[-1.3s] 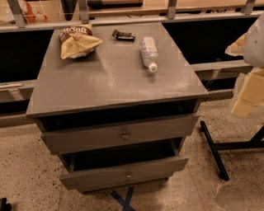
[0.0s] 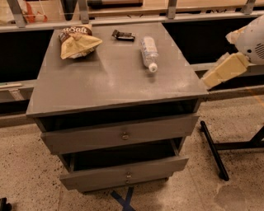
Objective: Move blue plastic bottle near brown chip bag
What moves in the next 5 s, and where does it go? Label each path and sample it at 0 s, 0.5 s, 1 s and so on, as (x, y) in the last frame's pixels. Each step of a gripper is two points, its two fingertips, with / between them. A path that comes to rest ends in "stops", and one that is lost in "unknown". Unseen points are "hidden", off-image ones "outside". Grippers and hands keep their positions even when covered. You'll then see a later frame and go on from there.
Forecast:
robot gripper with yellow fingers: (200, 87)/(227, 37) (190, 76)/(218, 36) (177, 69)/(208, 36) (166, 65)/(199, 38) (160, 63)/(197, 40) (153, 66)/(192, 42) (146, 66)/(185, 45) (137, 65)/(175, 43) (132, 66)/(168, 43) (131, 65)/(168, 44) (130, 62)/(168, 44)

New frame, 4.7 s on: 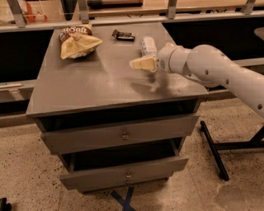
clear plastic bottle with blue label: (149, 53) (149, 52) (146, 51) (142, 49) (140, 47) (132, 37) (126, 38) (122, 42) (118, 46) (115, 48) (114, 49)
robot gripper with yellow fingers: (130, 64)/(167, 44) (131, 61)/(167, 45) (136, 59)/(159, 47) (139, 57)/(152, 48) (138, 54)/(150, 46) (131, 44)/(142, 35) (125, 43)/(136, 34) (121, 45)/(130, 36) (116, 49)/(125, 40) (113, 51)/(123, 42) (112, 52)/(122, 42)

